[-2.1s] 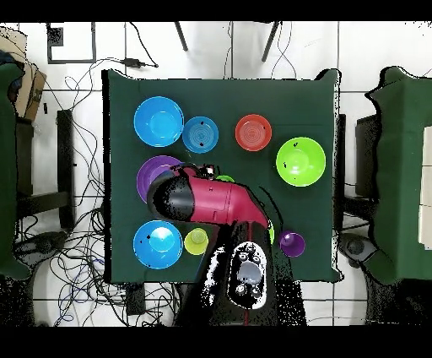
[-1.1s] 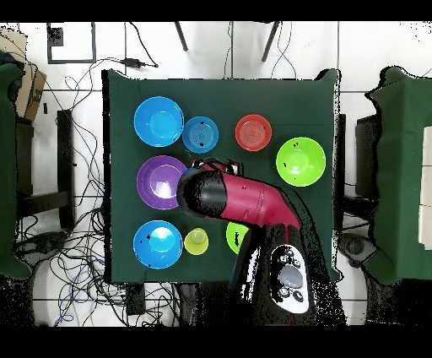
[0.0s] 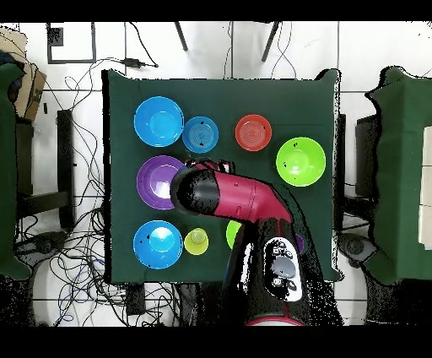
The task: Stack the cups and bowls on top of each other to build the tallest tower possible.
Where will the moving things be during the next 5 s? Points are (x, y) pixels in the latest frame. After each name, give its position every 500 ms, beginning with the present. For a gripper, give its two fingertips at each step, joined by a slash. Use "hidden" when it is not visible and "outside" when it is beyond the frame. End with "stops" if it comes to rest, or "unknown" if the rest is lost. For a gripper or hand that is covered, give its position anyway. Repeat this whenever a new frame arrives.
small green cup: hidden hidden hidden hidden hidden (224, 188) (224, 188) (222, 186) (222, 182) (224, 179) (229, 177)
gripper: (206, 162)/(221, 163) (202, 171)/(216, 171) (201, 175)/(214, 174) (203, 175)/(217, 175) (204, 176)/(218, 176) (203, 182)/(216, 181) (203, 185)/(216, 183) (205, 184)/(215, 183) (212, 180)/(212, 180) (213, 179)/(213, 179) (219, 176)/(219, 176)

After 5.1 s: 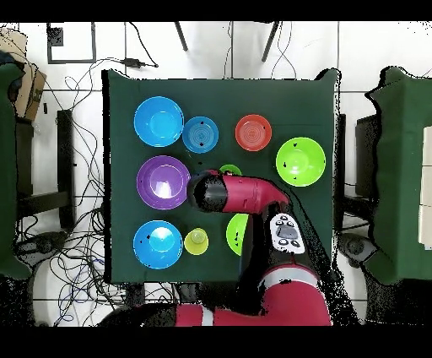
small green cup: (229, 176) (234, 182) (240, 184) (248, 186) (257, 188) (271, 192) (279, 198) (277, 201) stops
gripper: (219, 176)/(219, 176) (222, 182)/(222, 182) (228, 183)/(228, 183) (235, 184)/(235, 184) (244, 187)/(244, 187) (259, 191)/(259, 191) (267, 197)/(267, 197) (264, 201)/(266, 201) (257, 202)/(270, 202) (254, 200)/(267, 199) (245, 184)/(258, 183)

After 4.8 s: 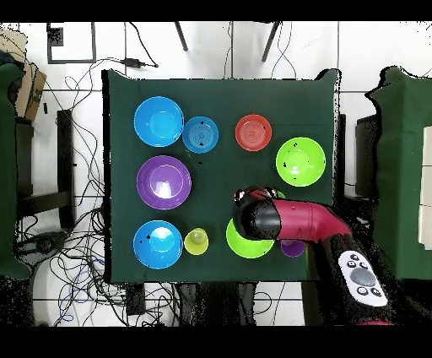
gripper: (249, 191)/(263, 190) (234, 180)/(248, 179) (215, 176)/(228, 174) (207, 172)/(221, 172) (204, 172)/(217, 176) (210, 165)/(222, 172) (219, 166)/(230, 173) (214, 162)/(224, 169) (208, 148)/(219, 155) (209, 135)/(220, 143) (211, 136)/(221, 144)

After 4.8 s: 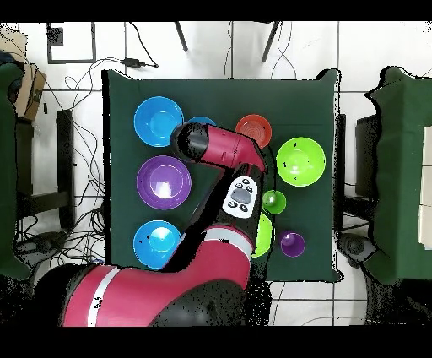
small blue bowl: (200, 134) (200, 134) (201, 135) (201, 134) (202, 131) (212, 133) (223, 141) (224, 145) (224, 154) stops
gripper: (210, 134)/(221, 142) (212, 140)/(222, 148) (212, 144)/(222, 151) (217, 145)/(218, 146) (219, 139)/(219, 139) (228, 139)/(228, 139) (239, 153)/(239, 153) (237, 157)/(237, 157) (235, 168)/(235, 168) (236, 169)/(236, 169) (244, 161)/(244, 161)

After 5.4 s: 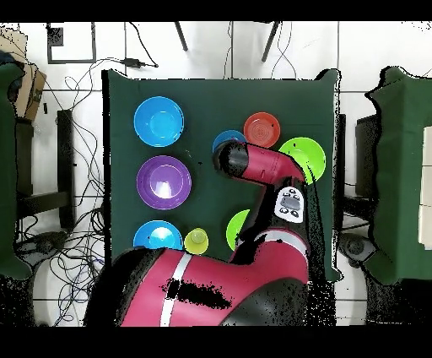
small blue bowl: (230, 148) (233, 141) (235, 132) (236, 127) (235, 126) (234, 130) (232, 138) (228, 144) (225, 150) stops
small red bowl: (262, 130) (265, 125) (269, 122) stops
gripper: (248, 151)/(248, 151) (251, 142)/(251, 142) (254, 133)/(254, 133) (254, 129)/(254, 129) (253, 130)/(253, 130) (248, 142)/(248, 142) (243, 150)/(243, 150) (238, 160)/(238, 160) stops

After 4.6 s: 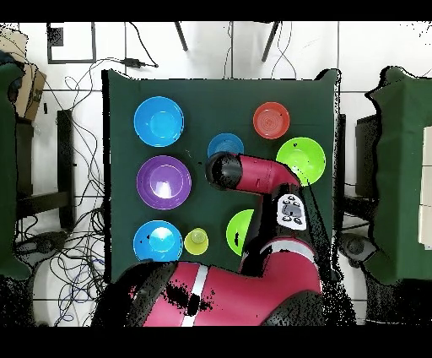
gripper: (237, 163)/(237, 163) (237, 163)/(237, 163) (237, 163)/(237, 163) (236, 163)/(237, 164) (229, 163)/(239, 169) (228, 162)/(238, 168) (232, 158)/(243, 165) (236, 152)/(247, 159) (240, 162)/(251, 170) (243, 176)/(254, 184) (244, 179)/(255, 187)

